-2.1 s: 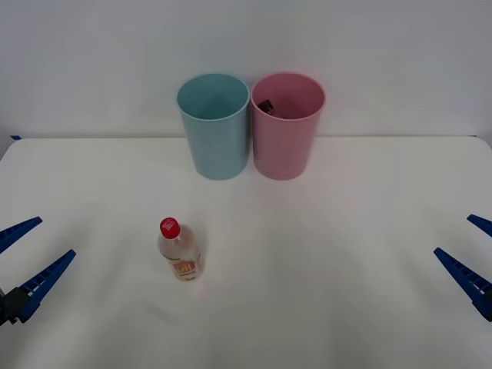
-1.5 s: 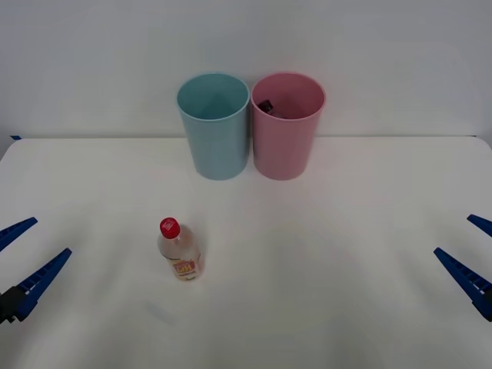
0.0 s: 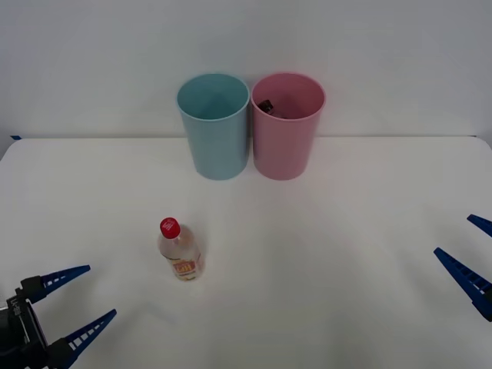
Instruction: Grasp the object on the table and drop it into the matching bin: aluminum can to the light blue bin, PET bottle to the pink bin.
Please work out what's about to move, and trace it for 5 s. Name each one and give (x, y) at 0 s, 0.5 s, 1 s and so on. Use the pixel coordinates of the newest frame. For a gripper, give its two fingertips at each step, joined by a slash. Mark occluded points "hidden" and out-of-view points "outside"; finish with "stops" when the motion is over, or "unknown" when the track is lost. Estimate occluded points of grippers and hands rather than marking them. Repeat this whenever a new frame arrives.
plastic bottle with red cap: (180, 251) (180, 251) (180, 251) (180, 251) (180, 251) (180, 251) (180, 251) (183, 249) (178, 230) (165, 198) (158, 161)
robot's left gripper: (111, 310)/(87, 270) (136, 302)/(109, 264) (159, 292)/(129, 257) (174, 283)/(144, 248) (187, 272)/(158, 240) (206, 265)/(176, 232) (208, 261)/(181, 232) (200, 247)/(195, 241) (195, 230)/(190, 225) (184, 195)/(178, 191) (171, 157)/(164, 153)

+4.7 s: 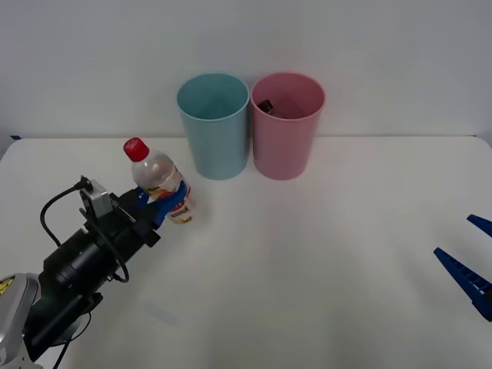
plastic bottle with red cap: (161, 182) (156, 143) (168, 102) (193, 68) (220, 41) (256, 23) (279, 11) (287, 11) (301, 21) (301, 61) (295, 120)
robot's left gripper: (181, 179)/(174, 175) (167, 139)/(161, 135) (186, 98)/(181, 94) (208, 57)/(203, 54) (237, 30)/(231, 28) (273, 15)/(266, 12) (301, 2)/outside (301, 4)/(293, 1) (316, 13)/(308, 9) (330, 19)/(308, 7) (344, 27)/(300, 5)

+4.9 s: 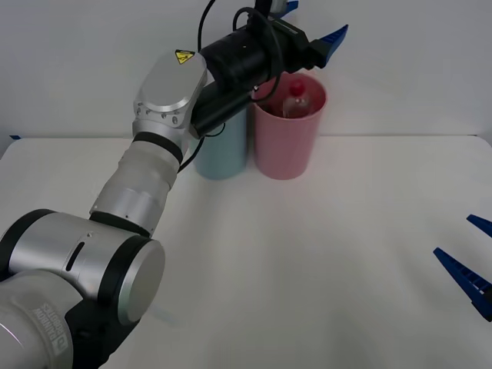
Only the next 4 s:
robot's left gripper: (345, 25)/(300, 3) (312, 39)/(269, 17) (254, 65)/(216, 41) (170, 91)/(138, 63) (110, 126)/(78, 95) (76, 174)/(42, 142) (56, 226)/(26, 188) (44, 239)/(14, 203) (36, 233)/(13, 205)

